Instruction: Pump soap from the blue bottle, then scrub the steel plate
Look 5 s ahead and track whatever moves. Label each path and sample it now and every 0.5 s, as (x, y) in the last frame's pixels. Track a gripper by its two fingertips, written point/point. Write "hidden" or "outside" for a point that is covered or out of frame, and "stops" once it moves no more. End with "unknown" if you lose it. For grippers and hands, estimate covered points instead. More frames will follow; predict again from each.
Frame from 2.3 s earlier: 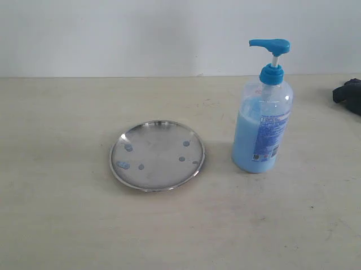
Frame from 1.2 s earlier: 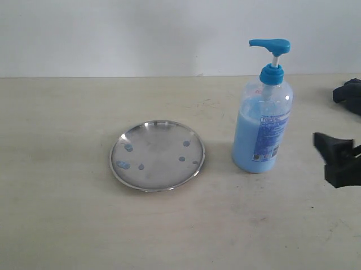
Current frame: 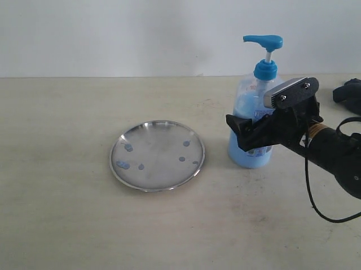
blue soap pump bottle: (257, 112) (256, 110) (256, 110) (256, 109) (256, 108) (253, 109) (246, 110) (232, 105) stops
robot's left gripper: outside outside outside outside outside outside (1, 1)/(3, 2) outside outside (232, 1)/(233, 3) (230, 17)/(231, 18)
robot's right gripper: (230, 115)/(263, 98) (233, 116)/(261, 102) (233, 116)/(261, 102) (233, 117)/(261, 102) (233, 117)/(261, 98) (232, 119)/(258, 96) (224, 123)/(250, 102) (212, 118)/(235, 95) stops

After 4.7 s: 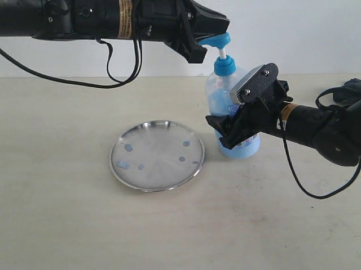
blue soap pump bottle: (232, 105) (232, 105) (233, 105) (233, 104) (234, 104) (240, 102) (244, 100) (245, 100) (245, 100) (246, 101) (250, 102)
robot's left gripper: (233, 11)/(234, 13) (229, 18)/(231, 20) (234, 26)/(235, 28) (234, 32)/(236, 34) (236, 1)/(237, 2) outside outside outside outside outside outside
robot's right gripper: (212, 119)/(234, 96) (212, 119)/(234, 96) (212, 119)/(235, 96) (212, 119)/(235, 96) (212, 118)/(235, 96) (219, 110)/(246, 93) (222, 106)/(251, 93) (223, 106)/(251, 92) (223, 106)/(251, 92) (218, 108)/(255, 90) (239, 97)/(282, 76)

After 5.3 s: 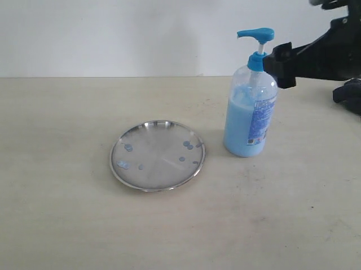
robot's left gripper: outside outside outside outside outside (85, 122)/(88, 122) (146, 125)/(148, 125) (158, 135)/(160, 135) (157, 117)/(159, 117) (181, 118)/(182, 119) (174, 123)/(175, 124)
robot's right gripper: (270, 61)/(326, 43) outside outside (360, 195)/outside (347, 215)/(348, 215) stops

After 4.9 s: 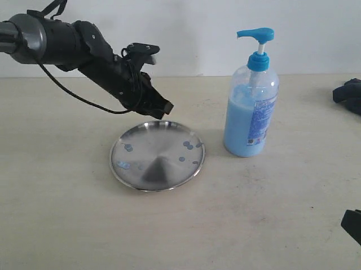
robot's left gripper: (167, 109)/(168, 110) (164, 105)/(165, 105) (146, 38)/(148, 39) (21, 2)/(24, 4) outside outside outside outside stops
robot's right gripper: (347, 216)/(348, 216) (347, 216)/(348, 216) (347, 216)/(348, 216) (346, 216)/(348, 216) (346, 216)/(348, 216) (346, 216)/(348, 216) (346, 216)/(348, 216) (346, 216)/(348, 216) (346, 216)/(348, 216) outside outside

